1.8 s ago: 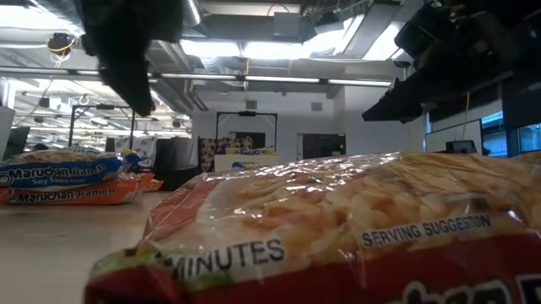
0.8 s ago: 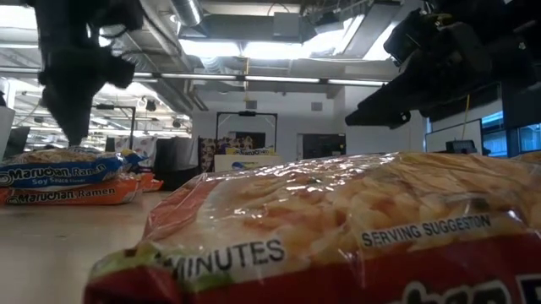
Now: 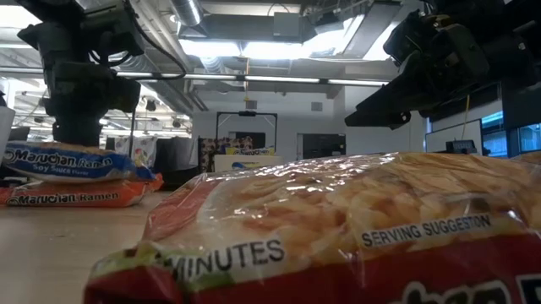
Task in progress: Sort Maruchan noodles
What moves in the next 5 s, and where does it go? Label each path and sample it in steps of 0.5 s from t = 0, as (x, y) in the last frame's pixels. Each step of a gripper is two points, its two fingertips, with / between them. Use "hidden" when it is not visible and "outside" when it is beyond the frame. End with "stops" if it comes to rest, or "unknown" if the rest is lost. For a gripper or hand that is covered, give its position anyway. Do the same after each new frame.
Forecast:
blue soy sauce ramen packet: (68, 162) (71, 160) (79, 157) (117, 144) (167, 126) (193, 119) (219, 111) (234, 110) (240, 116) (246, 127) (249, 111)
robot's left gripper: (84, 174)/(86, 167) (83, 172)/(84, 170) (96, 159)/(96, 159) (147, 109)/(147, 109) (206, 95)/(206, 95) (236, 82)/(236, 82) (240, 76)/(240, 76) (243, 66)/(243, 62) (254, 58)/(257, 50) (262, 51)/(264, 41) (252, 81)/(251, 56)
robot's right gripper: (356, 104)/(347, 116) (355, 104)/(347, 116) (355, 103)/(347, 115) (354, 94)/(346, 111) (351, 92)/(341, 113) (290, 96)/(288, 127) (239, 92)/(247, 116) (241, 106)/(242, 107) (245, 118)/(245, 119) (248, 128)/(248, 128) (252, 108)/(252, 108)

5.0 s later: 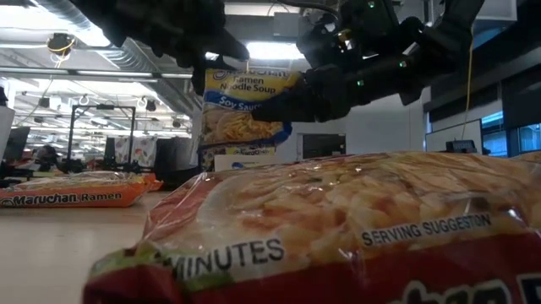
blue soy sauce ramen packet: (249, 111) (247, 113) (245, 113) (244, 113) (247, 93) (248, 106) (249, 129) (250, 152) (251, 166) stops
robot's left gripper: (252, 81)/(251, 56) (259, 111)/(258, 94) (246, 129)/(245, 117) (245, 127)/(244, 121) (244, 109)/(242, 108) (249, 96)/(250, 96) (250, 132)/(251, 132) (249, 163)/(249, 164) (249, 174)/(250, 176) (247, 147)/(249, 150) (262, 101)/(269, 101)
robot's right gripper: (252, 108)/(252, 108) (251, 110)/(251, 111) (248, 110)/(248, 110) (247, 109)/(248, 111) (294, 110)/(291, 112) (325, 117)/(323, 120) (326, 119)/(324, 122) (326, 120)/(324, 122) (326, 120)/(324, 122) (326, 120)/(324, 122) (323, 114)/(322, 118)

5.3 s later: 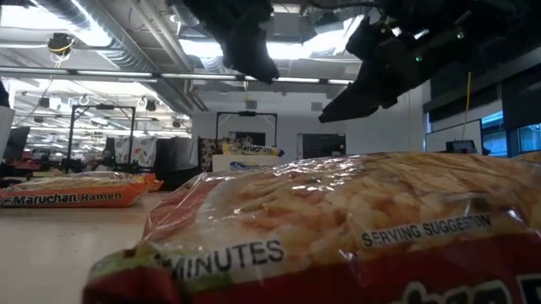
robot's left gripper: (274, 82)/(280, 77) (289, 68)/(291, 57) (302, 101)/(307, 94) (385, 128)/(397, 122) (458, 150)/(477, 148) (431, 192)/(448, 193) (427, 198)/(443, 200) (396, 195)/(408, 196) (369, 172)/(378, 170) (342, 168)/(346, 166) (339, 145)/(341, 140)
robot's right gripper: (324, 107)/(321, 114) (414, 96)/(398, 111) (537, 132)/(531, 138) (512, 108)/(520, 121) (518, 116)/(525, 126) (537, 140)/(539, 143) (534, 158)/(539, 159) (500, 147)/(499, 154) (442, 146)/(436, 149) (425, 193)/(415, 186) (524, 194)/(458, 192)

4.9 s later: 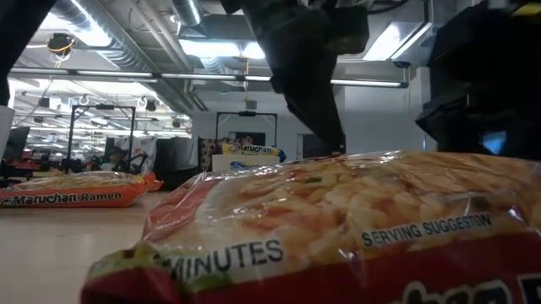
blue soy sauce ramen packet: hidden hidden hidden hidden hidden hidden (456, 176) (445, 135) (344, 71) (259, 95) (252, 135)
red ramen packet: (347, 241) (328, 241) (328, 241) (328, 241) (325, 241) (315, 239) stops
robot's left gripper: (336, 147)/(338, 143) (385, 115)/(392, 105) (417, 140)/(433, 122) (421, 193)/(441, 171) (430, 219)/(451, 193) (443, 215)/(464, 168) (457, 207)/(474, 180) (459, 157)/(469, 135) (343, 83)/(347, 75) (261, 99)/(262, 99) (253, 140)/(253, 140)
robot's right gripper: (496, 193)/(442, 191) outside/(513, 102) outside outside outside outside outside/(532, 222) outside outside outside/(514, 133) (502, 148)/(471, 143)

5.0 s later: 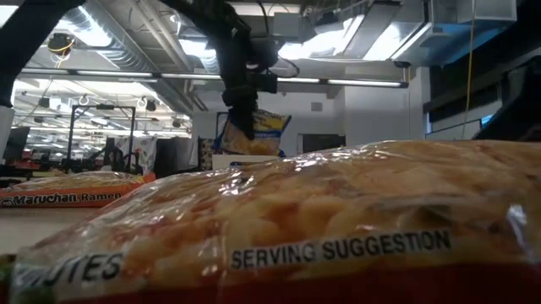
blue soy sauce ramen packet: (252, 135) (257, 154) (256, 158) (256, 158) (256, 158) (256, 158) (256, 158) (256, 158) (256, 158) hidden hidden
robot's left gripper: (253, 140)/(253, 140) (262, 156)/(261, 157) (260, 119)/(260, 118) (248, 130)/(248, 120) (290, 88)/(290, 71) (284, 154)/(291, 149) (276, 204)/(283, 204) (273, 183)/(280, 181) (269, 179)/(281, 168) (279, 205)/(297, 181) (289, 208)/(304, 182)
robot's right gripper: (502, 148)/(471, 143) (468, 153)/(449, 145) (451, 154)/(438, 146) (396, 181)/(392, 166) (367, 127)/(357, 121) (341, 141)/(344, 146) (337, 156)/(345, 165) (335, 186)/(340, 193) (340, 186)/(339, 187) (337, 188)/(336, 187) (335, 186)/(334, 185)

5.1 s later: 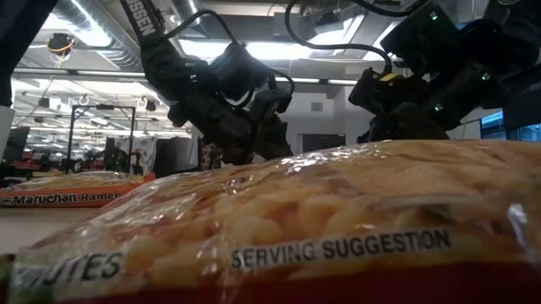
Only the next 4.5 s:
red roast beef ramen packet: hidden hidden hidden hidden (288, 100) (302, 45) (301, 25) (303, 36) (304, 69) (304, 105)
robot's left gripper: (290, 207)/(304, 186) (299, 196)/(304, 187) (309, 165)/(309, 164) (298, 111)/(298, 110) (264, 79)/(265, 78) (272, 30)/(273, 29) (273, 22)/(274, 21) (272, 28)/(274, 23) (262, 68)/(266, 55) (272, 65)/(276, 48)
robot's right gripper: (335, 186)/(334, 184) (344, 164)/(342, 166) (371, 136)/(366, 145) (371, 124)/(365, 135) (367, 93)/(359, 111) (340, 50)/(335, 75) (314, 10)/(313, 37) (312, 30)/(312, 38) (320, 85)/(320, 90) (325, 109)/(323, 112)

